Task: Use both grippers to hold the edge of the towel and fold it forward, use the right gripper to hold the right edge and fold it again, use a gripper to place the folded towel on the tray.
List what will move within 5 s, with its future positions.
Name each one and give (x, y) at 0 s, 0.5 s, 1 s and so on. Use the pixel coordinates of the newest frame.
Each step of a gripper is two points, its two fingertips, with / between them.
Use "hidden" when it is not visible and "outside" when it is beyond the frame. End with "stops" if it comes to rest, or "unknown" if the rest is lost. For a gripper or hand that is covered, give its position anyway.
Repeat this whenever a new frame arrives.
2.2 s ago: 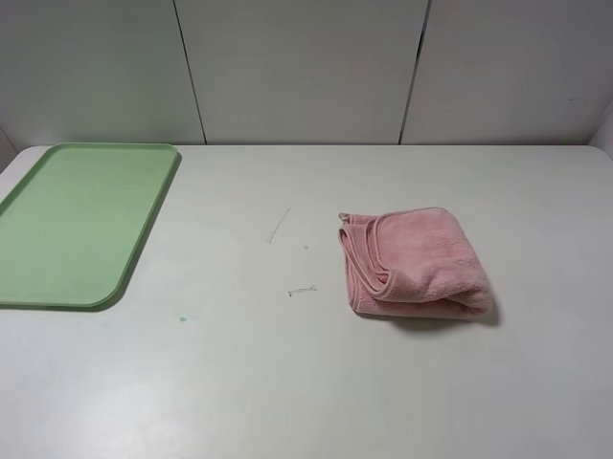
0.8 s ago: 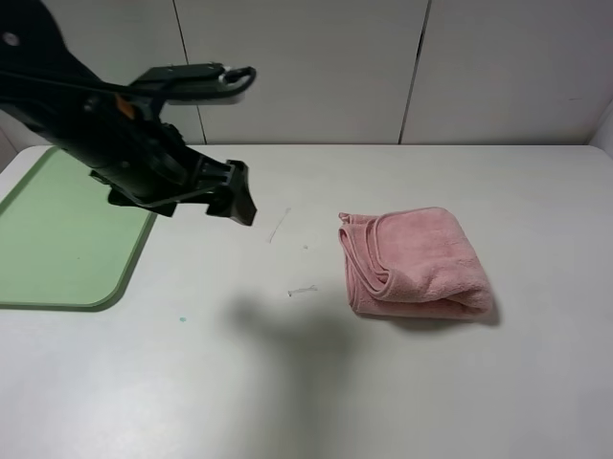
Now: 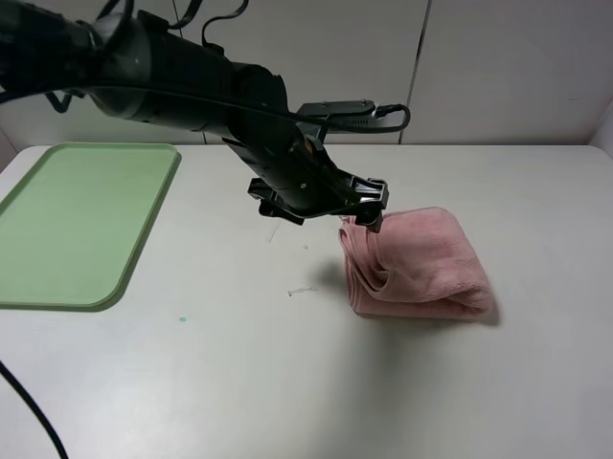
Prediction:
pink folded towel: (415, 263) (415, 263) (415, 263) (415, 263) (417, 266) (417, 267) (382, 276) (321, 255) (261, 229) (202, 202) (155, 195)
left gripper: (301, 225)/(375, 231) (321, 241)/(395, 247) (334, 251)/(405, 254) (345, 259)/(411, 260) (363, 264)/(389, 266) (369, 267)/(380, 268) (341, 263)/(351, 266) (287, 228)/(298, 231) (234, 200)/(245, 202) (182, 173)/(192, 175) (130, 169)/(140, 171)

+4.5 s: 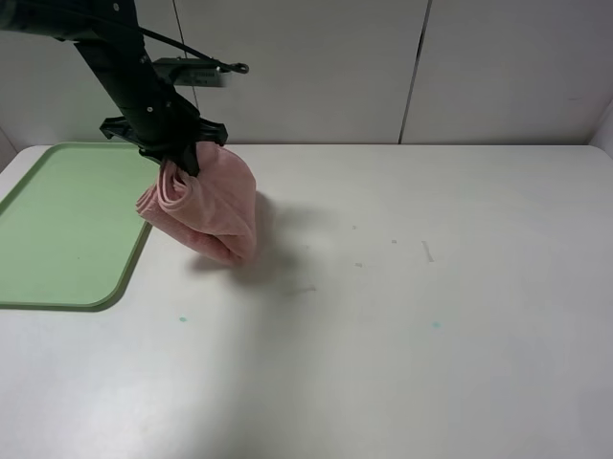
pink folded towel: (204, 203) (157, 195) (121, 187) (102, 180) (94, 182) (94, 188) (93, 194) stops
left gripper: (184, 173)/(194, 175) (132, 170)/(142, 171) (93, 165)/(103, 167) (72, 159)/(83, 161) (49, 157)/(74, 158) (25, 156)/(72, 156) (0, 156)/(70, 154) (0, 153)/(39, 151) outside outside outside

